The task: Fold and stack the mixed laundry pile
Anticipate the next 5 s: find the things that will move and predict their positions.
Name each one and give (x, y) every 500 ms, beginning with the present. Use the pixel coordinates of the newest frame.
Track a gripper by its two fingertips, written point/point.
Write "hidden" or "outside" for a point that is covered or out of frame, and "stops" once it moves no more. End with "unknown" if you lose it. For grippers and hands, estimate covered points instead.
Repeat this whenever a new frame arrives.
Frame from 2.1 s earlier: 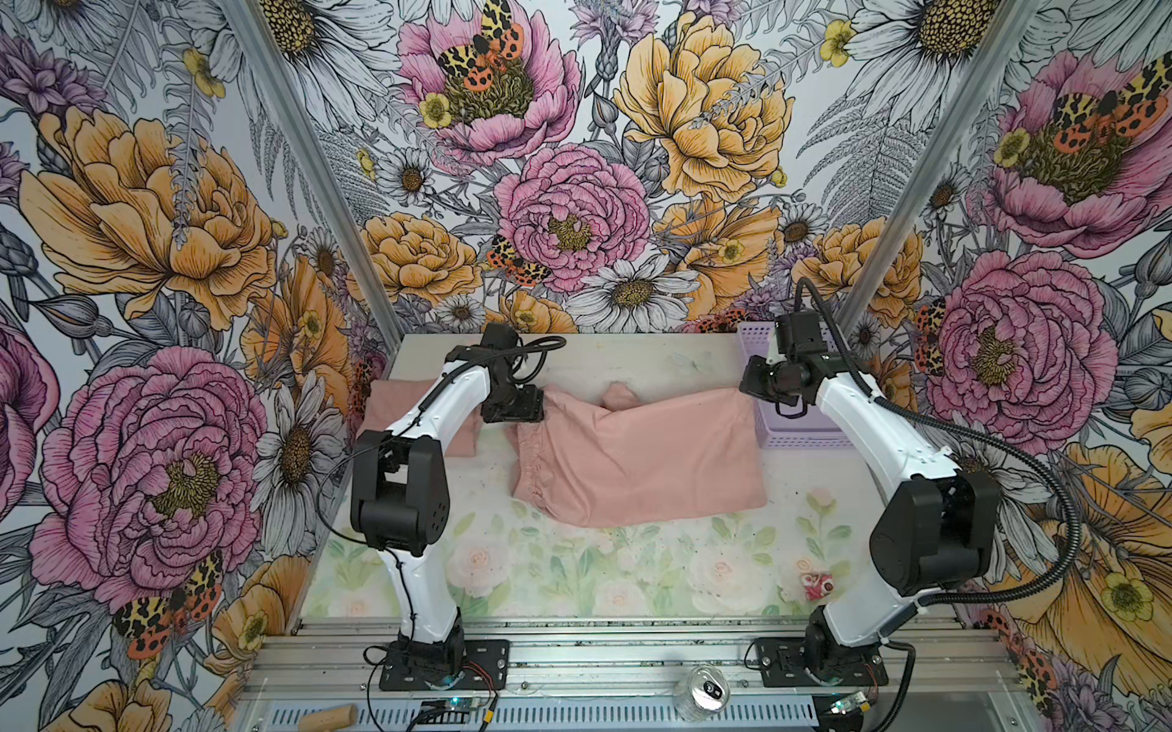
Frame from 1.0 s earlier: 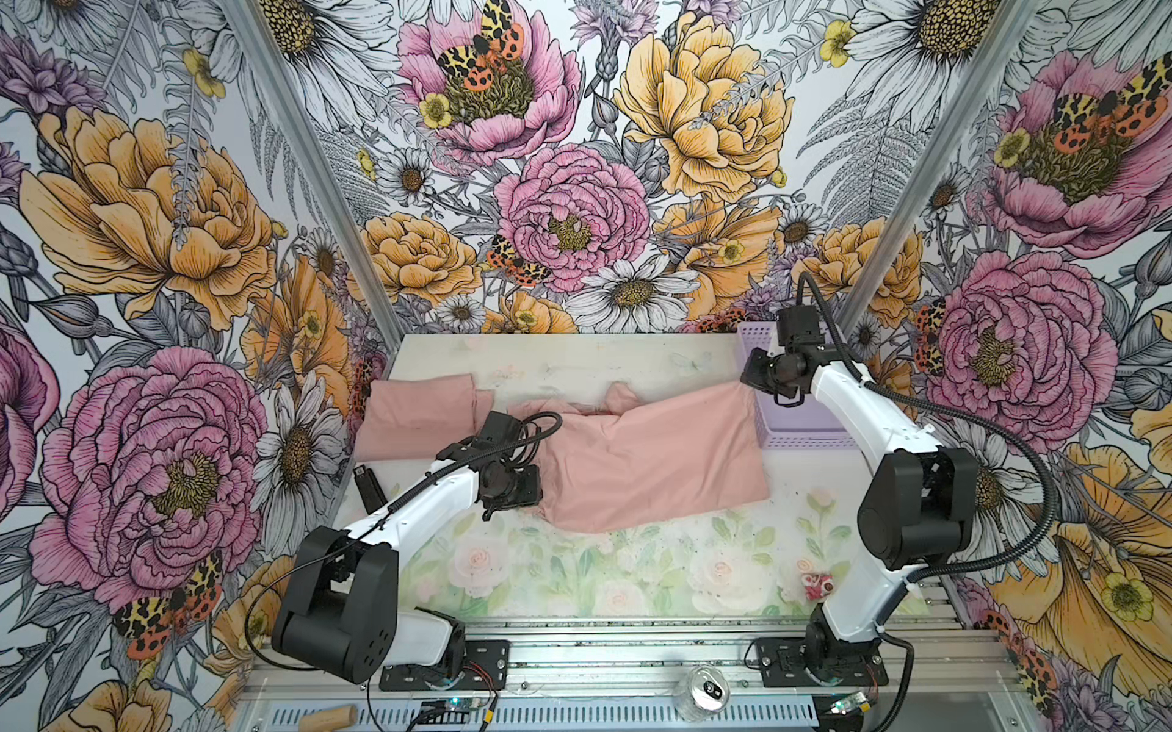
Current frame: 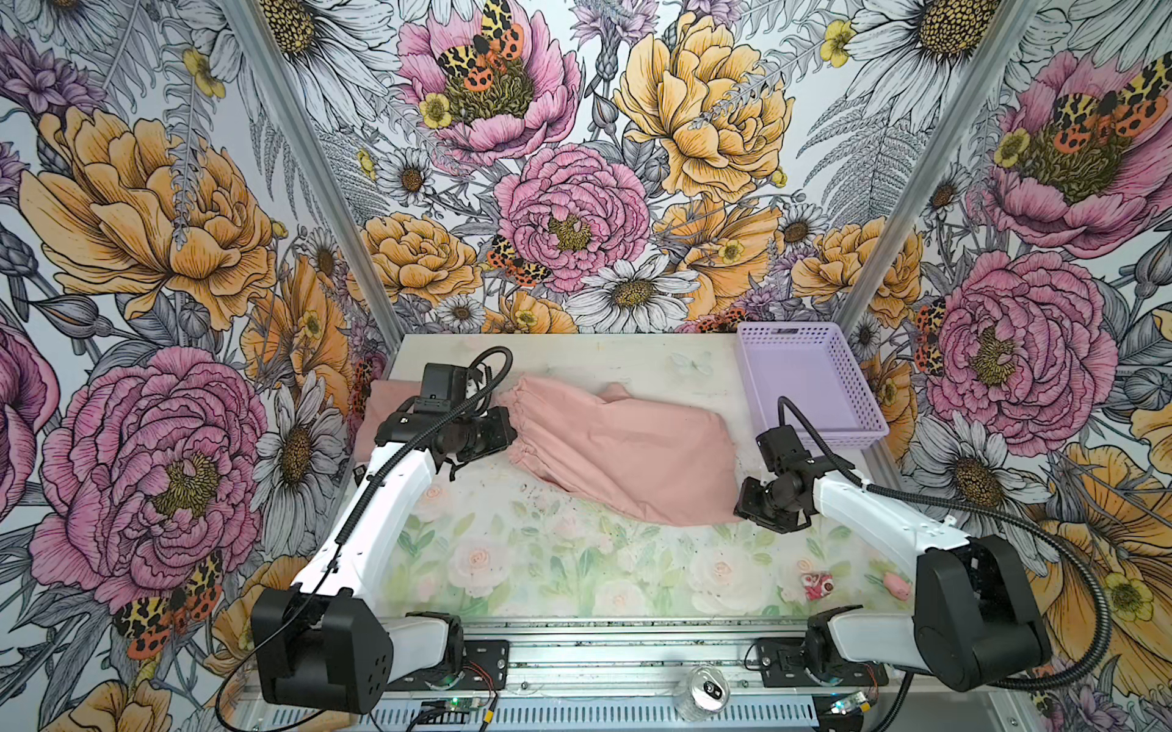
pink drawstring shorts: (628, 452) (604, 425) (581, 397) (585, 410) (608, 450) (604, 440) (599, 431) (597, 434) (606, 437) (623, 442) (635, 445)
left gripper: (515, 439)/(513, 430) (498, 392)/(497, 383) (481, 345)/(481, 335) (478, 341)/(478, 332) (485, 366)/(485, 357) (507, 366)/(505, 359) (511, 359)/(502, 346) (513, 388)/(497, 366) (513, 429)/(500, 406) (517, 452)/(509, 430) (537, 482)/(533, 461)
right gripper: (738, 505)/(736, 514) (768, 440)/(768, 450) (797, 375)/(800, 386) (803, 358)/(806, 368) (791, 373)/(793, 381) (738, 345)/(741, 354) (722, 341)/(718, 357) (714, 402)/(703, 428) (724, 455)/(717, 478) (742, 463)/(738, 479) (747, 474)/(745, 486)

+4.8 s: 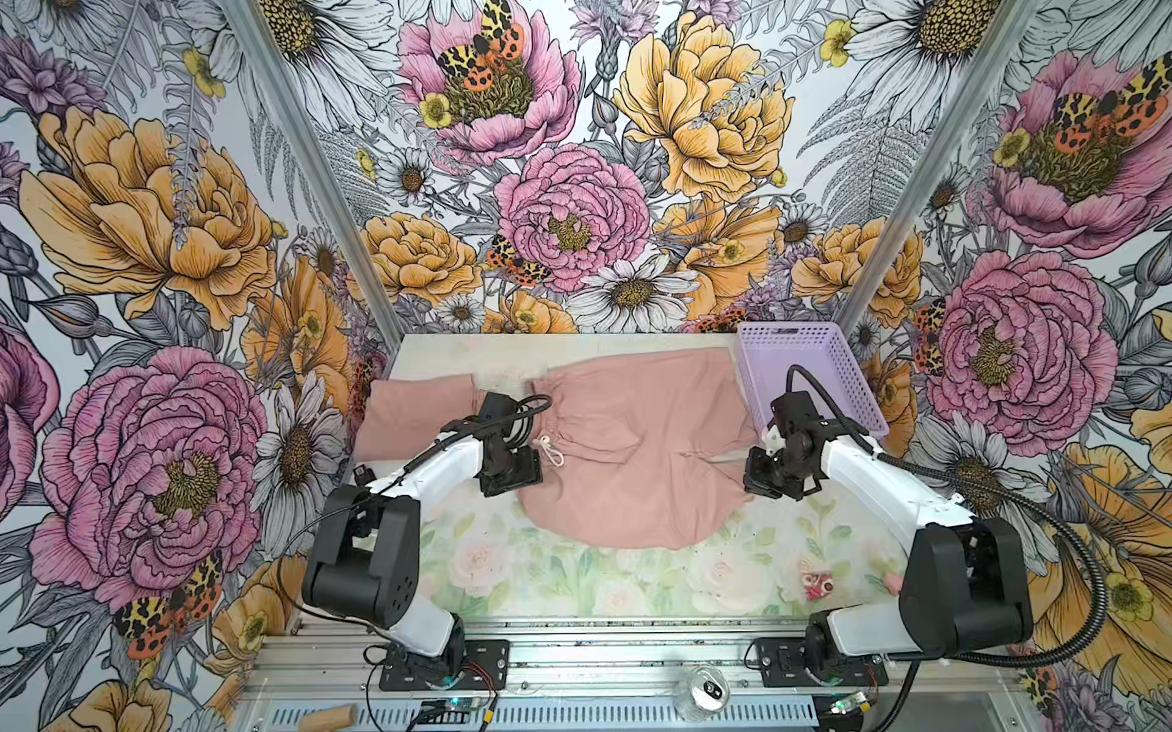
pink drawstring shorts: (635, 445) (635, 445) (634, 442) (627, 428) (624, 428) (624, 428) (624, 426) (628, 422) (631, 430) (631, 433) (629, 443)
left gripper: (540, 481)/(537, 456) (531, 483)/(527, 468) (526, 474)/(523, 465) (511, 437)/(510, 428) (509, 436)/(509, 426) (515, 434)/(515, 425) (509, 426)/(507, 417) (517, 421)/(515, 411) (523, 430)/(522, 421) (515, 438)/(513, 428) (504, 444)/(503, 435)
right gripper: (747, 474)/(745, 487) (747, 474)/(745, 485) (747, 463)/(746, 476) (734, 411)/(731, 421) (725, 434)/(718, 448) (712, 447)/(707, 463) (727, 454)/(721, 463) (729, 405)/(723, 415) (732, 444)/(724, 458) (730, 474)/(725, 487) (734, 467)/(731, 477)

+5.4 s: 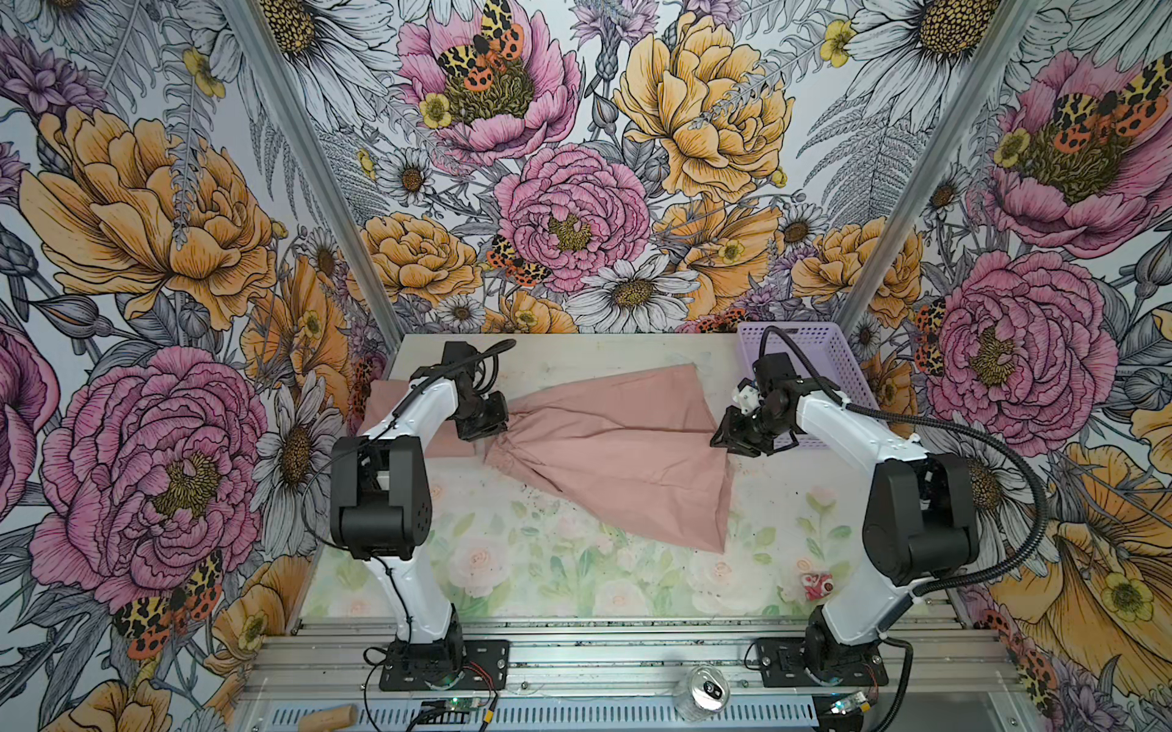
pink drawstring shorts: (628, 450) (627, 452) (626, 454) (626, 453) (625, 449) (626, 458) (625, 468) (622, 465) (612, 455) (604, 450) (601, 449)
left gripper: (505, 430)/(505, 421) (508, 431)/(508, 422) (509, 432)/(509, 423) (509, 435)/(509, 426) (502, 455)/(500, 446) (507, 501)/(505, 492) (505, 529)/(503, 520) (498, 523)/(498, 513) (488, 500)/(488, 490) (480, 484)/(479, 475) (478, 478)/(476, 469)
right gripper: (718, 432)/(710, 445) (717, 465)/(708, 479) (715, 486)/(706, 498) (715, 479)/(711, 488) (746, 452)/(748, 460) (757, 458)/(759, 465) (769, 439)/(771, 446) (731, 374)/(732, 383) (685, 345)/(687, 354) (663, 342)/(665, 351) (656, 343)/(657, 352)

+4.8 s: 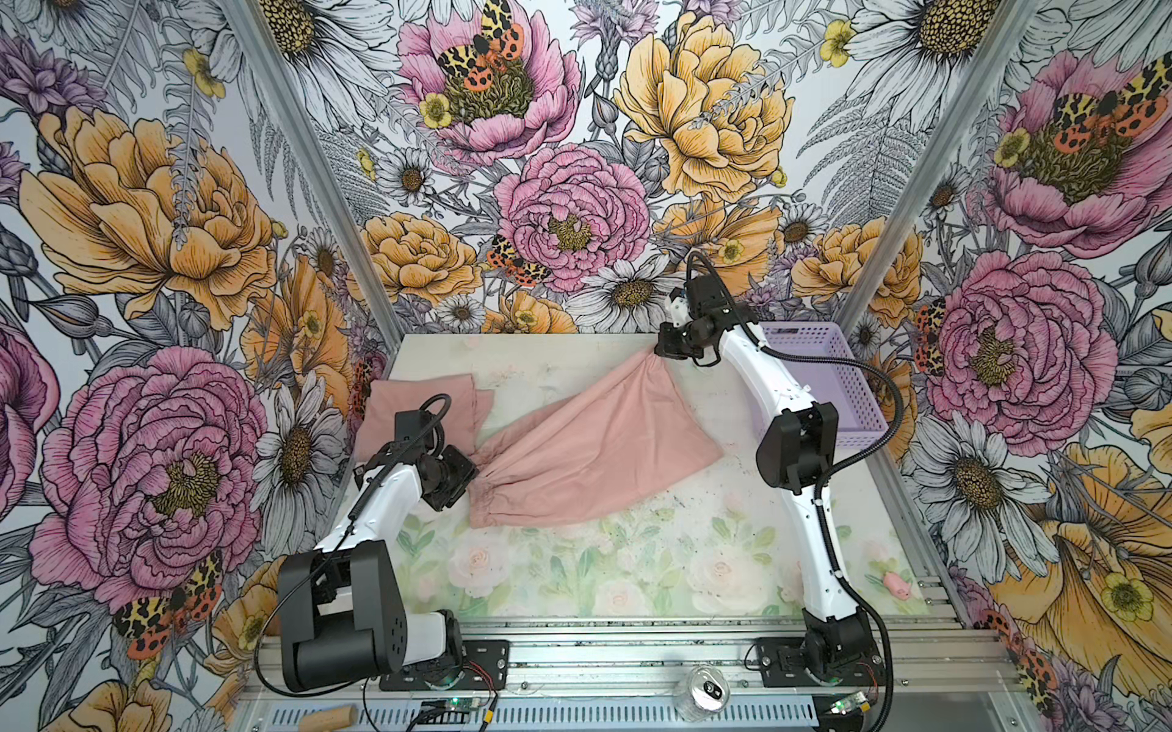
pink drawstring shorts: (601, 450) (601, 447) (599, 445) (596, 446) (593, 447) (594, 446) (601, 444) (624, 443) stops
left gripper: (476, 476)/(474, 467) (483, 482)/(480, 472) (490, 478)/(485, 468) (491, 463)/(481, 446) (492, 454)/(480, 432) (496, 463)/(490, 446) (500, 460)/(496, 447) (514, 441)/(509, 424) (511, 424)/(503, 397) (518, 450)/(511, 425) (522, 450)/(515, 425)
right gripper: (656, 344)/(657, 353) (656, 339)/(657, 349) (653, 335)/(655, 345) (652, 343)/(656, 353) (652, 361)/(663, 370) (655, 408)/(689, 411) (681, 417)/(713, 418) (711, 428)/(753, 426) (717, 425)/(760, 425) (701, 417)/(744, 417) (696, 412)/(736, 414)

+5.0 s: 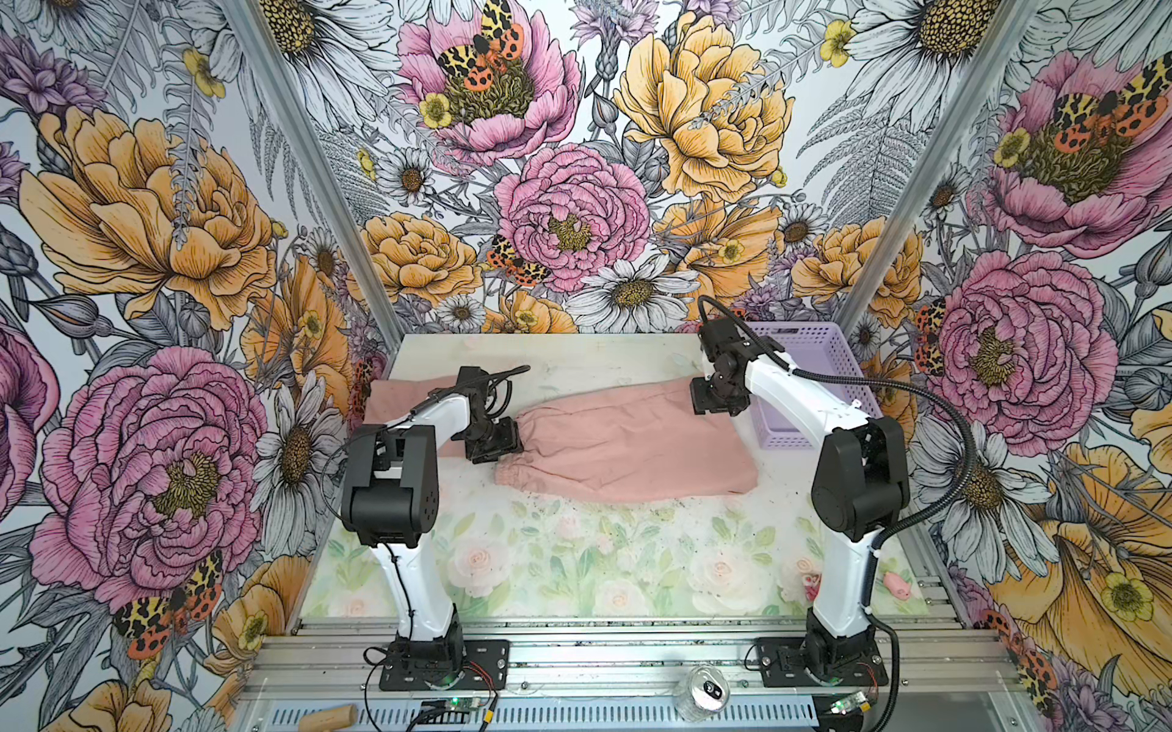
pink drawstring shorts: (630, 445) (628, 445) (630, 445) (632, 445) (607, 447) (582, 450) (591, 450) (601, 449) stops
left gripper: (522, 450)/(515, 425) (518, 450)/(513, 421) (519, 449)/(517, 423) (520, 448)/(522, 425) (506, 436)/(509, 419) (493, 425)/(496, 414) (510, 420)/(517, 409) (541, 415)/(549, 405) (580, 416)/(589, 408) (609, 419)/(618, 413) (583, 418)/(622, 400)
right gripper: (696, 412)/(736, 414) (692, 414)/(733, 415) (683, 419)/(721, 423) (674, 425)/(710, 430) (610, 432)/(625, 444) (546, 439)/(540, 457) (613, 432)/(606, 446) (657, 438)/(652, 451) (657, 450)/(653, 462) (657, 450)/(652, 461) (675, 425)/(667, 440)

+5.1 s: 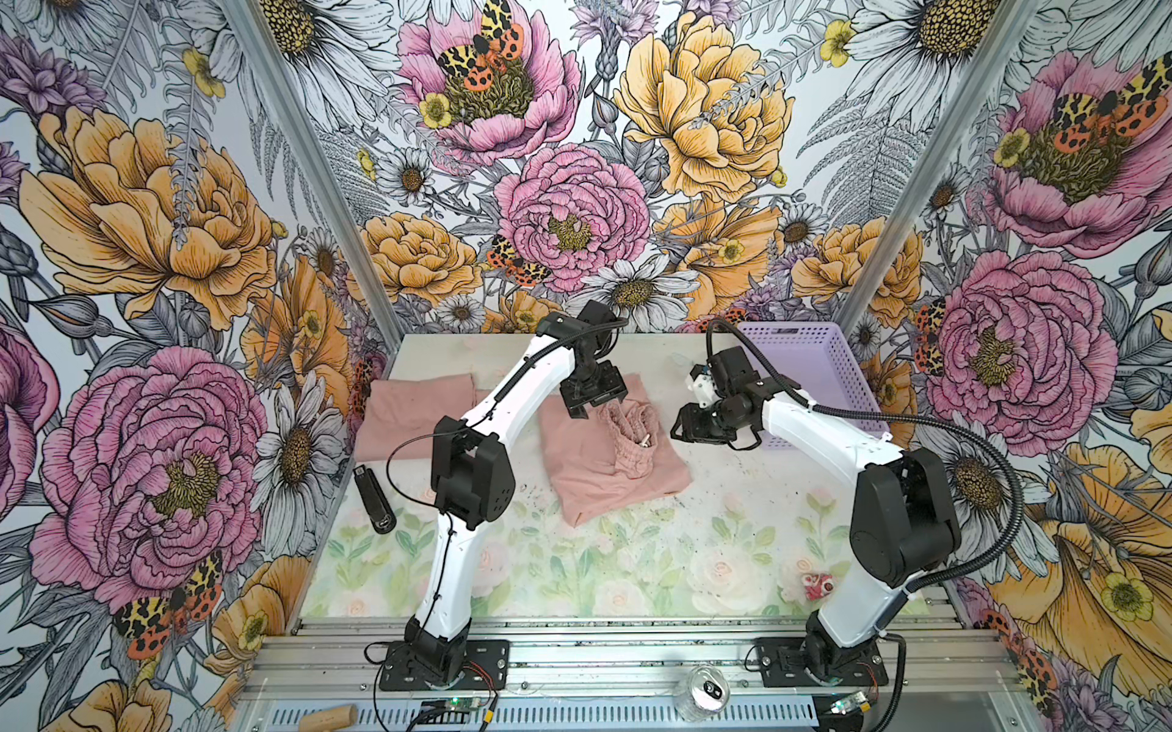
pink drawstring shorts: (610, 452) (610, 452) (610, 451) (612, 450) (619, 448) (619, 448) (618, 446) (612, 431) (606, 422) stops
left gripper: (577, 417)/(623, 397) (493, 445)/(540, 417) (489, 450)/(538, 420) (486, 454)/(537, 423) (493, 452)/(545, 423) (517, 440)/(568, 419) (546, 415)/(590, 406) (535, 422)/(576, 415) (528, 426)/(567, 421) stops
right gripper: (679, 419)/(670, 436) (608, 430)/(615, 443) (626, 424)/(632, 437) (645, 419)/(648, 432) (662, 418)/(661, 429) (663, 412)/(661, 425) (655, 432)/(650, 445) (644, 407)/(641, 418) (639, 394)/(637, 405) (643, 402)/(640, 413) (647, 409)/(643, 420)

